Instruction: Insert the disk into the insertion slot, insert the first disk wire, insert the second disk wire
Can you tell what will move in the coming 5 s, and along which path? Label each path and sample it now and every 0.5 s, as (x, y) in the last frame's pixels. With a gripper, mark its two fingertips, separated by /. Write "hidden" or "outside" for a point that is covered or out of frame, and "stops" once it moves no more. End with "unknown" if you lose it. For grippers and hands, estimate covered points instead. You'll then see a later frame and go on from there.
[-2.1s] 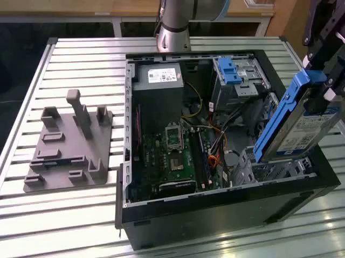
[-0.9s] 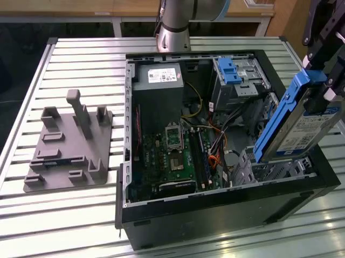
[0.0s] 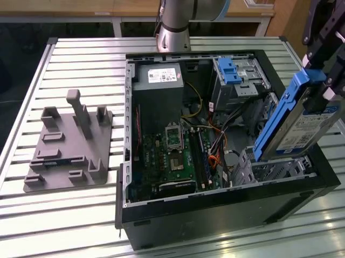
hard drive in blue caddy: (301, 117) (300, 114) (299, 111) (300, 110) (301, 110) (302, 109) (304, 108) (304, 108) (301, 106) (299, 105) (298, 107)
gripper: (302, 82)/(313, 95) (300, 80)/(311, 93) (298, 77)/(309, 91) (298, 77)/(309, 90) (302, 76)/(313, 89) (306, 76)/(316, 89) (306, 76)/(316, 89) (304, 74)/(314, 87) (301, 73)/(311, 86) (298, 73)/(308, 86) (297, 75)/(307, 88)

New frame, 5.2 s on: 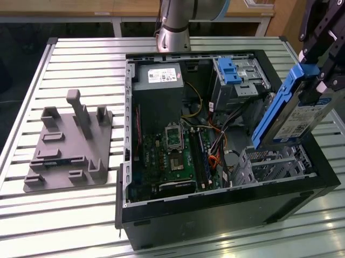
hard drive in blue caddy: (298, 108) (297, 110) (296, 111) (295, 112) (294, 112) (294, 112) (293, 112) (293, 113) (293, 114) (293, 116) (293, 119)
gripper: (297, 76)/(307, 88) (296, 78)/(306, 90) (296, 80)/(306, 92) (295, 81)/(305, 93) (293, 81)/(303, 93) (292, 82)/(302, 93) (291, 82)/(302, 94) (291, 82)/(302, 94) (292, 84)/(302, 95) (292, 86)/(302, 97) (291, 87)/(302, 99)

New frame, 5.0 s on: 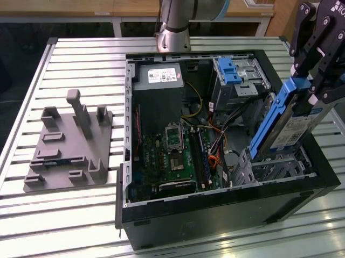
hard drive in blue caddy: (293, 119) (292, 118) (291, 118) (291, 118) (291, 119) (291, 119) (290, 120) (289, 122) (288, 123) (287, 125) (286, 127)
gripper: (291, 87)/(302, 99) (290, 87)/(300, 98) (290, 87)/(300, 98) (289, 87)/(300, 98) (289, 88)/(299, 99) (289, 88)/(299, 99) (289, 89)/(299, 100) (289, 90)/(299, 101) (288, 92)/(298, 103) (287, 94)/(297, 105) (286, 96)/(296, 107)

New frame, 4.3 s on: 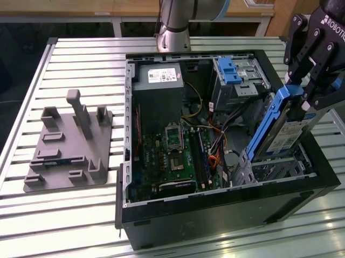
hard drive in blue caddy: (287, 124) (286, 126) (285, 129) (284, 131) (283, 133) (281, 136) (276, 144) (267, 158) (264, 163) (263, 165) (262, 166)
gripper: (287, 93)/(297, 104) (286, 95)/(296, 106) (285, 97)/(295, 108) (284, 99)/(294, 110) (283, 102)/(292, 113) (281, 105)/(290, 116) (280, 108)/(289, 118) (279, 107)/(290, 120) stops

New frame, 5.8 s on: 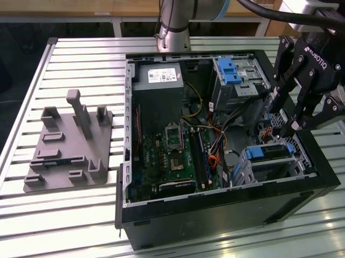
gripper: (278, 104)/(291, 120) (279, 102)/(292, 117) (283, 103)/(297, 117) (288, 107)/(303, 121) (289, 109)/(303, 122) (287, 109)/(301, 121) (283, 103)/(296, 115) (284, 101)/(296, 112) (286, 103)/(299, 113) (285, 105)/(298, 116) (284, 108)/(296, 118)

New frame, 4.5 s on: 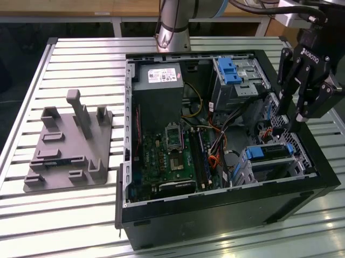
gripper: (285, 105)/(298, 116) (284, 108)/(296, 118) (286, 111)/(294, 117) (286, 111)/(293, 118) (285, 113)/(293, 120) (284, 113)/(292, 120) (282, 113)/(289, 119) (282, 114)/(289, 120) stops

